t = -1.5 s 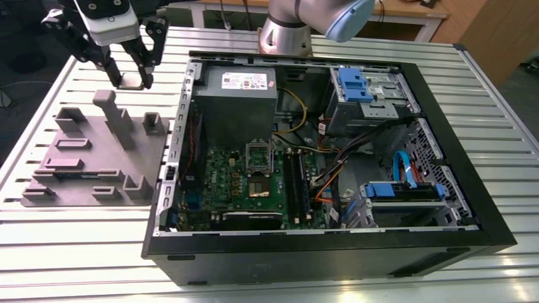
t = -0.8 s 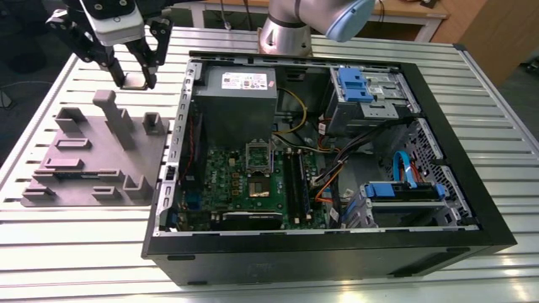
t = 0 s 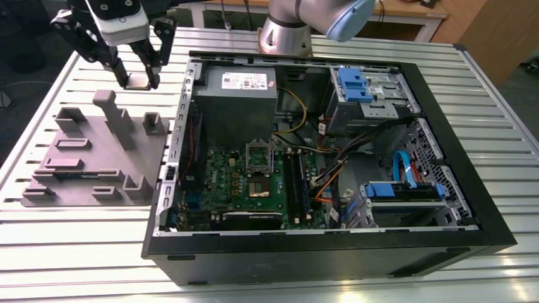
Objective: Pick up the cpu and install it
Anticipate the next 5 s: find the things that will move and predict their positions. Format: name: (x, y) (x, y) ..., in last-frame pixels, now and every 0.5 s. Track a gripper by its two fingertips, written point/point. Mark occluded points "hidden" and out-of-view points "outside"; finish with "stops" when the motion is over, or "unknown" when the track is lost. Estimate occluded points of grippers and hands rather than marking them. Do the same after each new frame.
square silver CPU chip: (137, 81) (139, 81) (142, 81) (144, 81) (146, 81) (149, 81) (152, 82) stops
gripper: (157, 90)/(131, 90) (159, 90)/(133, 90) (161, 90)/(135, 90) (163, 90)/(137, 90) (165, 90)/(139, 90) (168, 90)/(142, 90) (170, 90)/(145, 90) (171, 90)/(145, 90) stops

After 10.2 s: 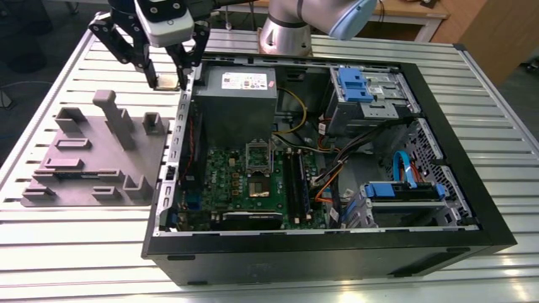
square silver CPU chip: (167, 82) (167, 82) (168, 82) (169, 82) (169, 82) (172, 82) (175, 82) (178, 82) (181, 82) stops
gripper: (185, 90)/(159, 90) (186, 90)/(160, 90) (186, 90)/(160, 90) (186, 90)/(161, 90) (187, 90)/(161, 90) (189, 90)/(164, 90) (192, 90)/(167, 90) (195, 90)/(170, 90) (198, 90)/(173, 90) (201, 90)/(176, 90) (203, 90)/(177, 90)

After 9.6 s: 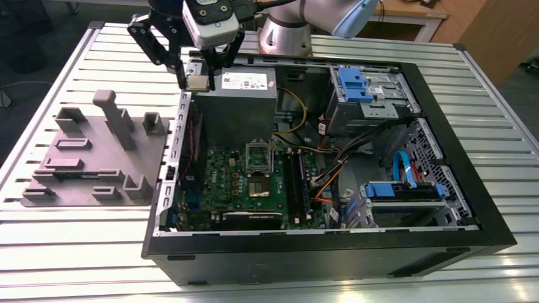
square silver CPU chip: (198, 82) (198, 83) (198, 83) (199, 83) (207, 84) (214, 85) (222, 86) (227, 86) (232, 87) stops
gripper: (214, 90)/(188, 90) (215, 90)/(189, 90) (215, 90)/(189, 90) (215, 91)/(189, 91) (218, 92)/(193, 92) (228, 92)/(202, 92) (239, 92)/(214, 92) (246, 93)/(221, 92) (246, 94)/(221, 93) (248, 95)/(223, 95) (252, 95)/(227, 95)

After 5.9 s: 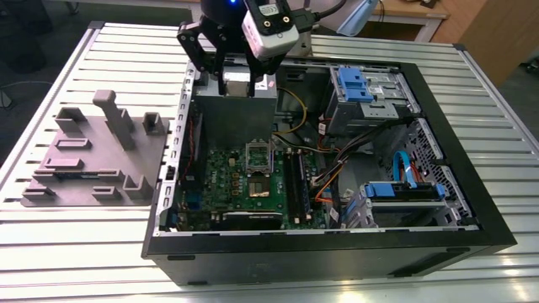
square silver CPU chip: (237, 88) (239, 89) (242, 89) (244, 89) (244, 89) (244, 89) (245, 89) (247, 89) (254, 90) stops
gripper: (252, 96)/(227, 95) (252, 96)/(227, 96) (257, 96)/(232, 96) (259, 96)/(234, 96) (259, 96)/(234, 96) (259, 96)/(234, 96) (259, 96)/(234, 96) (262, 96)/(237, 96) (268, 96)/(243, 96) stops

